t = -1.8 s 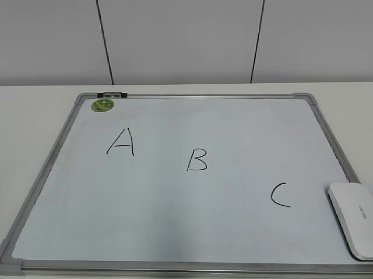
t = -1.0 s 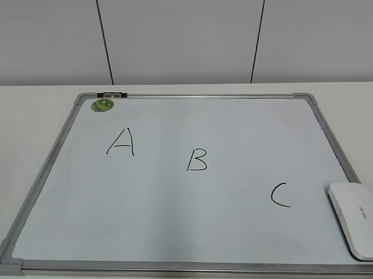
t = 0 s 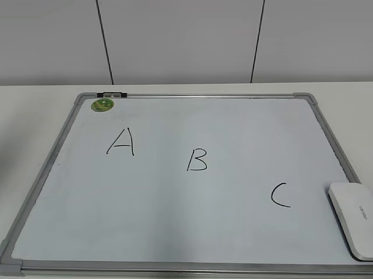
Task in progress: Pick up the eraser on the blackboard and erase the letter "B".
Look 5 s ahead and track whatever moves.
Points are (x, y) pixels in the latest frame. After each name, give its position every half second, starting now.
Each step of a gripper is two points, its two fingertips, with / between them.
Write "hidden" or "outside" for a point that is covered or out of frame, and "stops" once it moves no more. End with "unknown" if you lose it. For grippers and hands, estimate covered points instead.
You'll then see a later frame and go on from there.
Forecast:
robot's left gripper: outside outside/(12, 113) (32, 128)/(51, 128) (53, 138)/(69, 138) (54, 148)/(70, 149) (64, 150)/(67, 150) stops
robot's right gripper: outside outside outside outside outside outside outside outside outside (365, 216)/outside (345, 214)/outside

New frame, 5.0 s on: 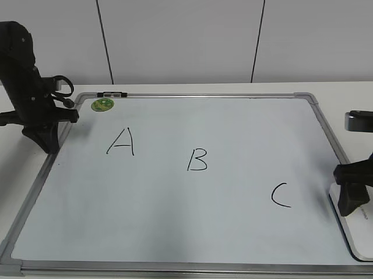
white board eraser: (356, 220) (356, 220) (356, 220) (354, 193) (295, 147) (245, 144) (229, 147) (217, 150) (198, 156) (192, 158) (193, 157)
robot's right gripper: (345, 214)/outside (337, 217)/outside (339, 223)/(372, 224) (339, 211)/(372, 212) (290, 144)/(319, 141) (224, 145)/(249, 141) (212, 149)/(236, 146) (198, 152)/(222, 150) (178, 159)/(203, 157) (168, 163)/(193, 162) (175, 159)/(199, 158)

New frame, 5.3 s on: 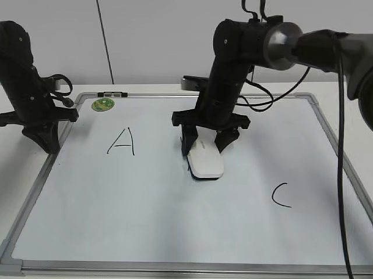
white board eraser: (202, 153) (209, 150) (198, 155) (166, 171) (181, 143) (261, 110) (325, 129) (338, 142) (337, 140) (335, 136) (334, 140)
robot's right gripper: (186, 154)/(210, 154) (198, 148)/(222, 149) (179, 157)/(203, 156) (146, 173)/(172, 172) (147, 155)/(173, 152) (241, 101)/(267, 99) (311, 133)/(340, 133) (323, 143)/(350, 145) (323, 144)/(349, 146) (318, 135)/(344, 137) (318, 135)/(343, 136)

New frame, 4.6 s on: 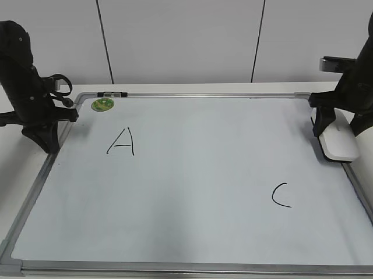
white board eraser: (335, 135) (334, 141) (332, 146) stops
robot's left gripper: (68, 150)/(69, 150) (68, 150)/(69, 150) (68, 150)/(69, 150) (68, 147)/(69, 147) (55, 108)/(81, 107) (30, 87)/(61, 88) (7, 109)/(43, 113) outside outside outside outside
robot's right gripper: (318, 134)/(344, 136) (318, 138)/(343, 139) (315, 147)/(341, 148) (312, 125)/(344, 126) (314, 118)/(342, 120) (335, 113)/(367, 115) (339, 158)/outside outside outside outside outside

